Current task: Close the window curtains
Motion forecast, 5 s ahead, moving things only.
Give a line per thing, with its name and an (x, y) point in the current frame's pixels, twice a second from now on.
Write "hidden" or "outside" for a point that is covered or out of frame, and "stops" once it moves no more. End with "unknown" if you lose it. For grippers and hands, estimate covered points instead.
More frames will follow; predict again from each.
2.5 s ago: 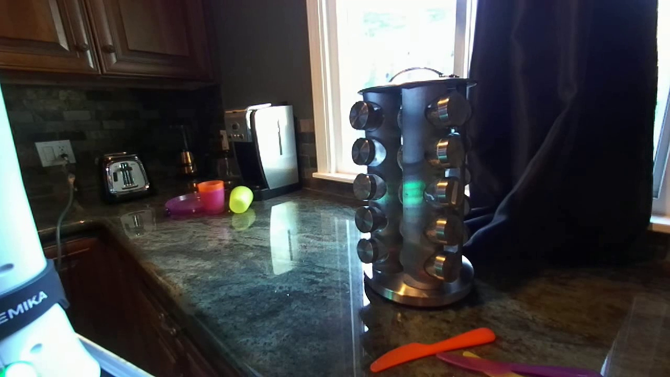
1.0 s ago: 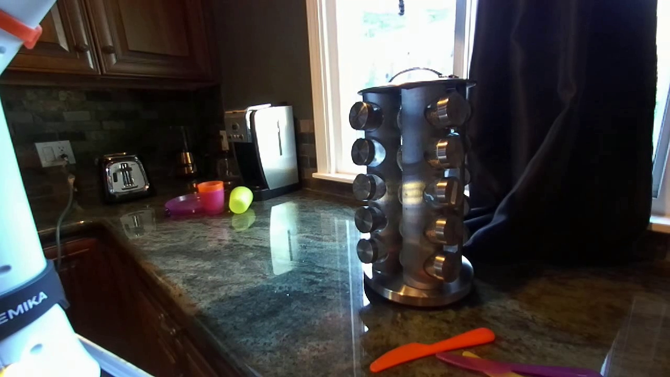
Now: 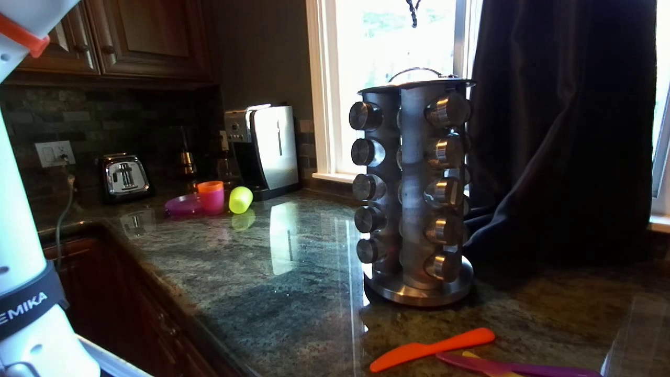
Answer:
dark window curtain: (561, 127) (560, 127) (557, 126) (548, 125) (535, 124) (521, 123) (504, 121) (496, 121) (496, 121) (489, 122) (474, 125)

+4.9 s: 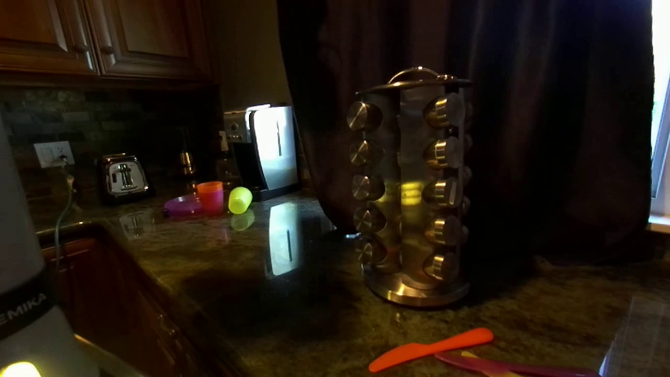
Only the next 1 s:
dark window curtain: (471, 124) (482, 128) (484, 128)

